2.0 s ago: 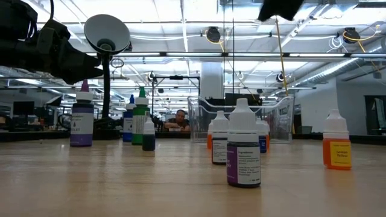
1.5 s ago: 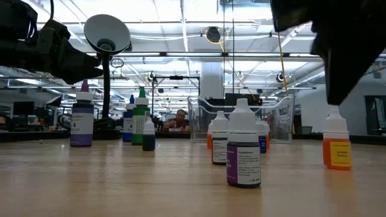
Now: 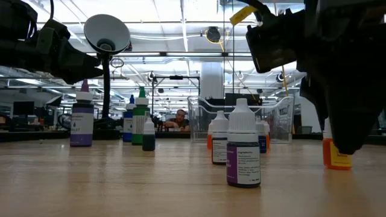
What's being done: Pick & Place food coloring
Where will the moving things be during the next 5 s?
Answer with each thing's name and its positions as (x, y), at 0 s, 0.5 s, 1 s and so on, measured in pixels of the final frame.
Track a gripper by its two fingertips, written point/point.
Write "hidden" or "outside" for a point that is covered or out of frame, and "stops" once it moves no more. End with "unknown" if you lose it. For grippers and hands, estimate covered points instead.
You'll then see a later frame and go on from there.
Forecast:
yellow food coloring bottle: (337, 141) (337, 141) (341, 141) (298, 99) (247, 67) (244, 97) hidden hidden hidden hidden hidden
robot's right gripper: (350, 145)/(341, 146) (335, 142)/(329, 142) (346, 142)/(342, 143) (281, 82)/(280, 84) (252, 67)/(253, 68) (247, 113)/(249, 113) (246, 126)/(247, 126) (243, 127)/(246, 127) (237, 104)/(240, 105) (227, 29)/(226, 34) outside

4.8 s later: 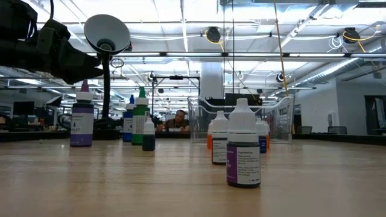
small purple food coloring bottle: (243, 145) (243, 145) (242, 146) (240, 146) (240, 146) (241, 146) hidden hidden (250, 81) (258, 110) (255, 124)
robot's right gripper: outside outside (287, 74)/(254, 90) (271, 95)/(246, 104) (274, 155)/(246, 152) (262, 147)/(240, 146) (250, 137)/(242, 138) outside (244, 68)/(245, 69) (257, 112)/(258, 113) (254, 120)/(255, 120)

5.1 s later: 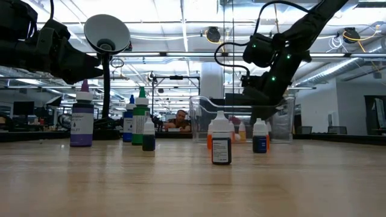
small purple food coloring bottle: (254, 126) (249, 130) (245, 132) stops
orange food coloring bottle: (264, 135) (264, 135) (264, 135) (264, 135) (264, 135) (264, 135) (264, 135) (264, 135) (260, 129) (240, 98) (241, 86)
robot's right gripper: (254, 122)/(255, 122) (246, 120)/(250, 120) (240, 105)/(244, 106) (239, 56)/(240, 62) (264, 99)/(262, 98) (267, 112)/(266, 110) (267, 119)/(267, 117) (264, 132)/(264, 129) (258, 130)/(259, 128) (249, 116)/(249, 116) (229, 65)/(230, 66)

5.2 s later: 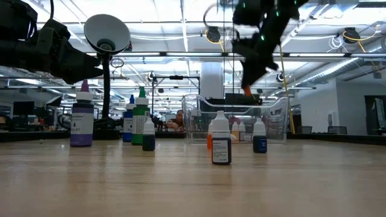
orange food coloring bottle: (246, 86) (244, 116) (242, 125) (241, 127) (239, 130) stops
small blue food coloring bottle: (259, 136) (259, 136) (259, 136) (259, 136) (259, 136) (259, 136) (259, 136) (250, 119) (234, 92) (218, 64) (211, 65)
robot's right gripper: (244, 85)/(246, 85) (243, 112)/(244, 112) (240, 121)/(242, 120) (237, 116)/(242, 116) (227, 60)/(228, 66) (253, 91)/(251, 92) (263, 111)/(259, 111) (259, 134)/(254, 131) (261, 135)/(259, 133) (225, 79)/(225, 79) (207, 52)/(209, 53)

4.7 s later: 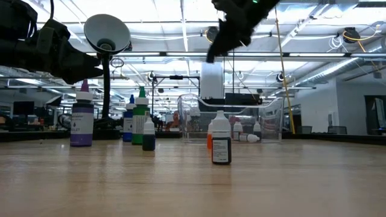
small blue food coloring bottle: (211, 52) (211, 74) (213, 122) (213, 127) (213, 129) hidden hidden hidden hidden hidden hidden
robot's right gripper: (212, 54)/(213, 54) (213, 77)/(215, 77) (216, 122)/(217, 122) (217, 129)/(220, 128) (211, 113)/(216, 113) (207, 63)/(208, 70) (229, 82)/(224, 86) (225, 96)/(217, 100) (225, 114)/(216, 115) (229, 125)/(220, 124) (228, 132)/(222, 131)

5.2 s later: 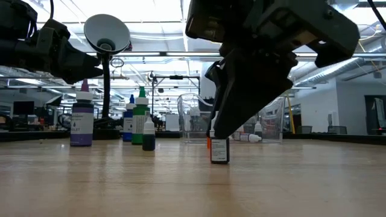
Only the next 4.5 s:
dark food coloring bottle with white label: (220, 138) (210, 60) (233, 79) (244, 111) (248, 124) (248, 127) (247, 129) stops
robot's right gripper: (226, 132)/(222, 132) (213, 58)/(212, 59) (235, 69)/(236, 68) (245, 109)/(246, 109) (248, 117)/(249, 116) (249, 120)/(250, 120) (244, 118)/(247, 118) (218, 66)/(220, 70) (211, 106)/(209, 105) (220, 134)/(217, 131)

